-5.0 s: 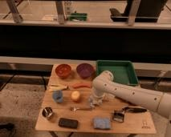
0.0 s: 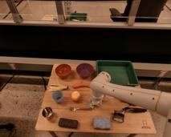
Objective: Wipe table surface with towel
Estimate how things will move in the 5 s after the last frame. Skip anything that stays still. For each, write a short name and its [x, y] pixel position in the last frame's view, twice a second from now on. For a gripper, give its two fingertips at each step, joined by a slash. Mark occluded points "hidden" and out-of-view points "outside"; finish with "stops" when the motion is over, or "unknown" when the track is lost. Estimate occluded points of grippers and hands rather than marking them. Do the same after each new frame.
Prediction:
light blue towel: [95, 102] [95, 102] [95, 102] [95, 102] [95, 102] [96, 103] [97, 102] [96, 99] [93, 98] [93, 100] [95, 105]
robot's right gripper: [93, 104]/[92, 98] [93, 104]/[92, 98] [93, 104]/[92, 98] [93, 104]/[92, 98] [93, 102]/[92, 100] [93, 101]/[93, 100] [95, 101]/[95, 100] [95, 98]/[95, 97] [93, 96]/[93, 95] [87, 101]/[87, 100] [93, 104]/[93, 103]

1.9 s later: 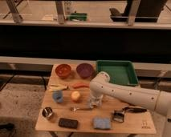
light blue towel: [95, 102] [96, 103] [97, 102] [97, 100] [94, 99] [93, 100] [95, 104] [97, 102] [93, 99] [91, 99] [94, 103]
robot's right gripper: [93, 103]/[92, 99] [93, 101]/[93, 100] [94, 101]/[94, 100] [95, 99]/[95, 98] [94, 96]/[94, 95] [88, 99]/[87, 98] [91, 104]/[91, 103] [95, 100]/[95, 99] [91, 96]/[91, 95] [89, 98]/[89, 97] [92, 101]/[92, 100]

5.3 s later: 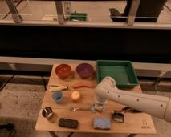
light blue towel: [97, 107] [99, 104] [100, 100] [99, 101] [98, 102] [97, 102] stops
robot's right gripper: [96, 105]/[96, 104] [98, 102]/[98, 101] [98, 98]/[98, 97] [91, 98]/[91, 97] [91, 99]/[91, 98] [96, 104]/[96, 103] [95, 100]/[95, 99] [94, 97]/[94, 96] [94, 98]/[94, 96] [95, 101]/[95, 96] [96, 103]/[95, 96]

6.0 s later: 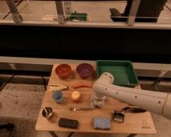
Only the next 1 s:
robot's right gripper: [95, 106]/[95, 93] [95, 108]/[93, 90] [94, 107]/[92, 88]

